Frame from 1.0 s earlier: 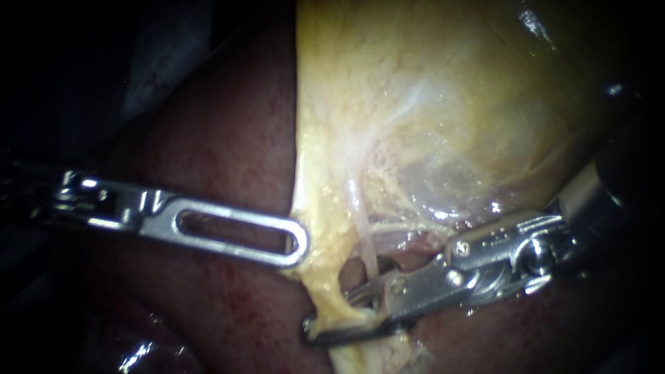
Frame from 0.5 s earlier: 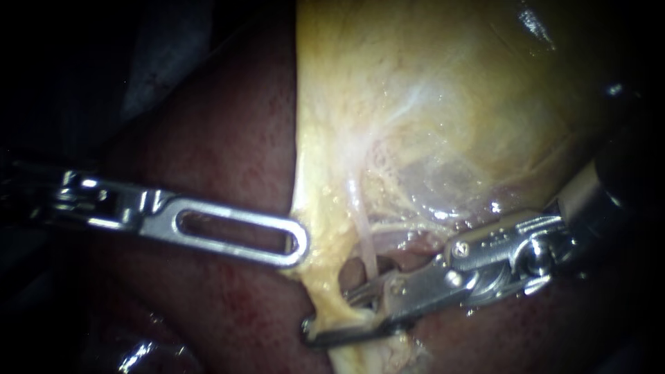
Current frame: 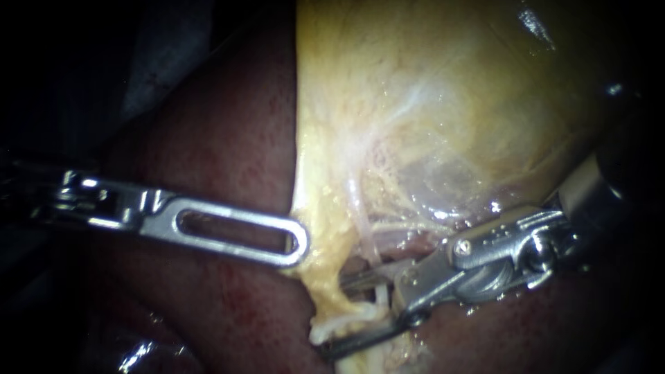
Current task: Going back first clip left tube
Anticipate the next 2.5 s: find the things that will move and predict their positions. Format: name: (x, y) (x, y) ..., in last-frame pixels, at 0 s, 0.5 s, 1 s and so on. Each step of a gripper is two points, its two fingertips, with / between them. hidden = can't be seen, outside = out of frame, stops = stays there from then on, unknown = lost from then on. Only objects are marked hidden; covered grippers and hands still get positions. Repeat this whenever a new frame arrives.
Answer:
white surgical clip: (343, 323) (342, 323) (339, 321) (345, 322) (355, 322) (357, 320)
yellow gallbladder with tubes: (436, 114) (436, 114) (436, 113) (441, 111) (450, 108) (454, 107)
left gripper: (309, 243)/(306, 246) (309, 243)/(306, 246) (304, 236)/(301, 240) (317, 232)/(313, 236) (341, 224)/(336, 228) (349, 217)/(344, 221)
right gripper: (320, 290)/(324, 354) (339, 282)/(338, 347) (406, 244)/(418, 313) (449, 198)/(468, 268) stops

